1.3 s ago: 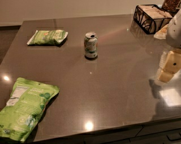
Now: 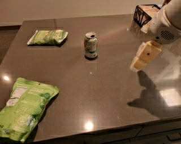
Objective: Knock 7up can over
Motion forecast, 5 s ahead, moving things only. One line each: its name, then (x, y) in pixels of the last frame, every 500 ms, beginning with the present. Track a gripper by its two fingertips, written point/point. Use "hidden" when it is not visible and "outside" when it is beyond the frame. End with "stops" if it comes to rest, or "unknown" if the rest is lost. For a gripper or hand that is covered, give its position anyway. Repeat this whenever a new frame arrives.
7up can: (91, 45) (91, 45) (91, 45) (91, 45) (91, 45) (91, 45) (91, 45) (91, 45) (92, 44) (95, 41) (100, 38)
robot gripper with tan fingers: (133, 69)/(143, 30) (119, 64)/(133, 30) (107, 59)/(124, 30) (97, 55)/(118, 31) (90, 53)/(110, 31) (85, 51)/(105, 31) (81, 51)/(100, 32) (83, 47)/(91, 36) (85, 44)/(89, 37) (88, 41)/(92, 34) (92, 39)/(96, 32)

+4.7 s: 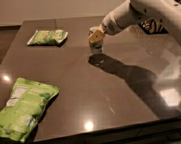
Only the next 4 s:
7up can: (96, 40) (101, 39) (105, 41) (109, 44) (111, 48) (112, 51) (111, 54) (107, 58) (103, 62)
robot gripper with tan fingers: (89, 40)/(93, 33) (94, 40)/(97, 33) (99, 45)/(102, 36) (103, 49)/(105, 40) (105, 53)/(107, 44) (108, 58)/(109, 48) (108, 62)/(108, 50) (107, 66)/(107, 53) (105, 71)/(105, 55)

